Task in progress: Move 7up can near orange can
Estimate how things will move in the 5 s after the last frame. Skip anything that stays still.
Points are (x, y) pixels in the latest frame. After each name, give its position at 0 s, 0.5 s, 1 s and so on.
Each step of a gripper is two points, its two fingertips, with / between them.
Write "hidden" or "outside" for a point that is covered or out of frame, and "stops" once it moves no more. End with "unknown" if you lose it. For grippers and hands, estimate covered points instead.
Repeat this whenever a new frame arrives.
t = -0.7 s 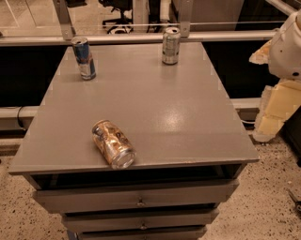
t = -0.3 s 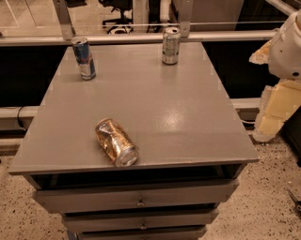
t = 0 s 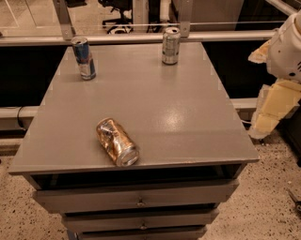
silver 7up can: (171, 45) (171, 45) (171, 45) (171, 45) (171, 45) (171, 45) (171, 45) (171, 45) (171, 45) (172, 44) (173, 38)
robot gripper: (254, 136)/(250, 59) (231, 110)/(240, 46) (209, 90)/(224, 36) (192, 77)/(210, 29) (184, 70)/(204, 26) (178, 67)/(197, 27) (172, 64)/(191, 27) (166, 61)/(184, 28) (160, 58)/(178, 28) (158, 51)/(169, 31) (159, 41)/(166, 30)

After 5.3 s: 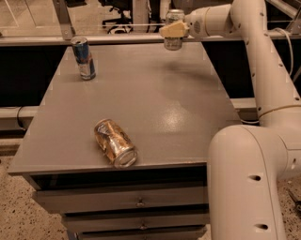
silver 7up can: (174, 30) (172, 31) (168, 35) (173, 33) (179, 42) (169, 61) (167, 65) (161, 87) (155, 109) (149, 115) (139, 118)
robot gripper: (160, 32)/(167, 22) (158, 34)/(165, 24) (155, 39)/(161, 28) (159, 38)/(166, 24) (164, 48)/(171, 31) (154, 68)/(161, 49) (152, 72)/(159, 53) (147, 97)/(153, 73) (142, 123)/(146, 94) (137, 129)/(137, 100) (127, 133)/(127, 103)

